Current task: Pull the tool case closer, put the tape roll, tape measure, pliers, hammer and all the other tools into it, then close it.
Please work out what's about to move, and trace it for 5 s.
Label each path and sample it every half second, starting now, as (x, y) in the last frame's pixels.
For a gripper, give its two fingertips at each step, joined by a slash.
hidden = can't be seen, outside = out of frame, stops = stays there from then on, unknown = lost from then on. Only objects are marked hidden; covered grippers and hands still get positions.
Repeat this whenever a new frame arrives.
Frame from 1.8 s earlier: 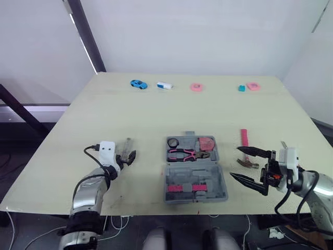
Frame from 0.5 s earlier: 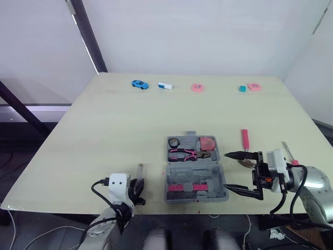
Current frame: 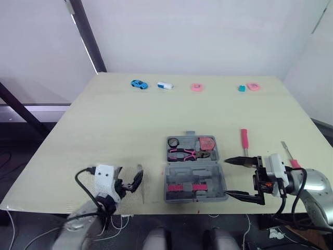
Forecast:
clear tester screwdriver: (141, 184) (141, 184) (141, 184) (141, 184) (141, 176) (141, 156) (142, 156) (144, 157) (137, 167) (137, 173) (139, 175)
left gripper: (122, 167)/(143, 170) (144, 161)/(136, 185) (153, 167)/(132, 181) (146, 172)/(136, 178) (143, 169)/(138, 170) (143, 156)/(139, 158) (143, 156)/(142, 158) (143, 156)/(146, 157) (136, 164)/(140, 165) (133, 169)/(140, 169) (129, 171)/(145, 170)
right gripper: (224, 192)/(224, 161) (220, 189)/(221, 159) (220, 188)/(222, 159) (221, 188)/(223, 159) (221, 188)/(223, 159) (221, 188)/(222, 159) (220, 186)/(222, 158) (220, 185)/(222, 157) (222, 182)/(224, 155) stops

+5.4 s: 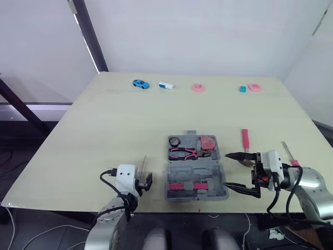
clear tester screwdriver: (139, 175) (135, 172) (144, 164) (167, 158) (176, 162) (185, 166) (188, 166) stops
left gripper: (133, 173)/(151, 173) (134, 170)/(138, 170) (143, 162)/(147, 164) (167, 154)/(169, 160) (177, 158)/(178, 164) (184, 163)/(185, 169) (188, 164)/(189, 169) (190, 164)/(191, 172) (194, 161)/(194, 171) (195, 158)/(195, 164) (191, 155)/(192, 159)
right gripper: (223, 183)/(225, 155) (222, 182)/(224, 155) (222, 181)/(224, 154) (224, 181)/(227, 154) (225, 181)/(230, 155) (227, 182)/(231, 156) (227, 183)/(232, 157) (227, 183)/(232, 157) (227, 183)/(232, 157) (226, 182)/(232, 156) (228, 179)/(234, 154)

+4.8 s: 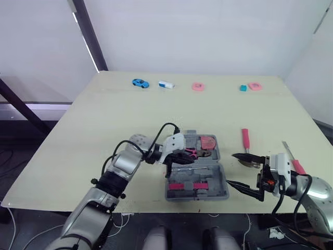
left gripper: (194, 157)/(195, 162) (188, 151)/(188, 156) (182, 145)/(182, 149) (176, 139)/(176, 143) (129, 160)/(136, 165) (95, 179)/(115, 186) (111, 166)/(127, 178) (130, 155)/(142, 173) (160, 146)/(164, 170) (163, 144)/(168, 169) (164, 142)/(168, 169)
right gripper: (226, 180)/(232, 155) (230, 177)/(238, 153) (234, 173)/(244, 152) (239, 170)/(250, 151) (266, 171)/(283, 159) (293, 191)/(314, 185) (280, 173)/(299, 166) (264, 155)/(283, 149) (244, 147)/(259, 145) (236, 149)/(251, 148) (239, 150)/(248, 150)

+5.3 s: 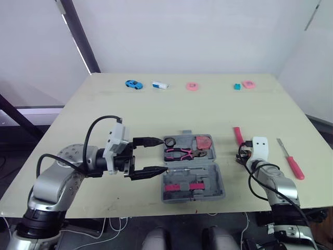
pink-handled hammer: (242, 148) (229, 153) (216, 158) (204, 164) (194, 175) (189, 177) stops
left gripper: (165, 142)/(169, 168) (159, 148)/(161, 175) (153, 154)/(153, 182) (146, 159)/(145, 187) (135, 162)/(135, 190) (133, 162)/(133, 191) (136, 162)/(136, 190) (141, 158)/(142, 185) (143, 156)/(144, 183) (137, 146)/(147, 167) (117, 156)/(131, 172)
right gripper: (240, 151)/(246, 151) (230, 156)/(234, 154) (220, 161)/(222, 157) (209, 167)/(211, 161) (199, 176)/(200, 172) (194, 178)/(195, 174) (195, 179)/(196, 173) (187, 175)/(186, 171) (189, 175)/(189, 172) (215, 151)/(215, 148) (253, 166)/(262, 164)

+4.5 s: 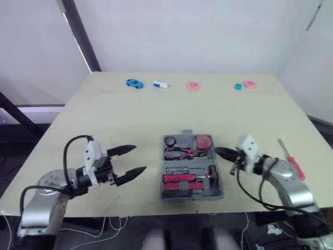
pink-handled screwdriver: (295, 162) (295, 162) (295, 162) (295, 162) (295, 162) (293, 162) (290, 160) (280, 159) (251, 158) (243, 170) (241, 171)
left gripper: (137, 146)/(147, 167) (117, 156)/(131, 172) (98, 166)/(116, 177) (94, 168)/(112, 177) (121, 150)/(135, 167) (145, 140)/(154, 164) (165, 135)/(169, 166) (168, 139)/(170, 170) (169, 141)/(171, 173) (169, 143)/(170, 175) (169, 145)/(169, 178)
right gripper: (215, 151)/(215, 148) (253, 166)/(262, 164) (290, 181)/(309, 179) (302, 182)/(324, 180) (289, 159)/(309, 158) (282, 153)/(300, 152) (280, 157)/(296, 155) (275, 158)/(282, 156) (246, 156)/(252, 155) (239, 166)/(247, 164) (241, 159)/(259, 156)

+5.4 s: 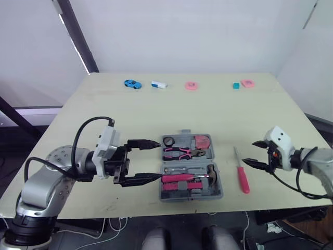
left gripper: (161, 145)/(162, 176) (160, 148)/(162, 178) (160, 150)/(163, 181) (161, 152)/(164, 183) (163, 151)/(166, 182) (165, 149)/(168, 180) (168, 147)/(170, 179) (167, 148)/(169, 179) (167, 148)/(169, 178) (166, 148)/(167, 178) (159, 150)/(159, 180)
right gripper: (241, 160)/(252, 144) (251, 169)/(240, 153) (252, 172)/(236, 161) (245, 171)/(236, 169) (240, 168)/(237, 168) (236, 165)/(237, 164) (234, 162)/(239, 160) (233, 160)/(248, 158) (228, 162)/(246, 159) (236, 163)/(245, 161) (229, 172)/(234, 166)

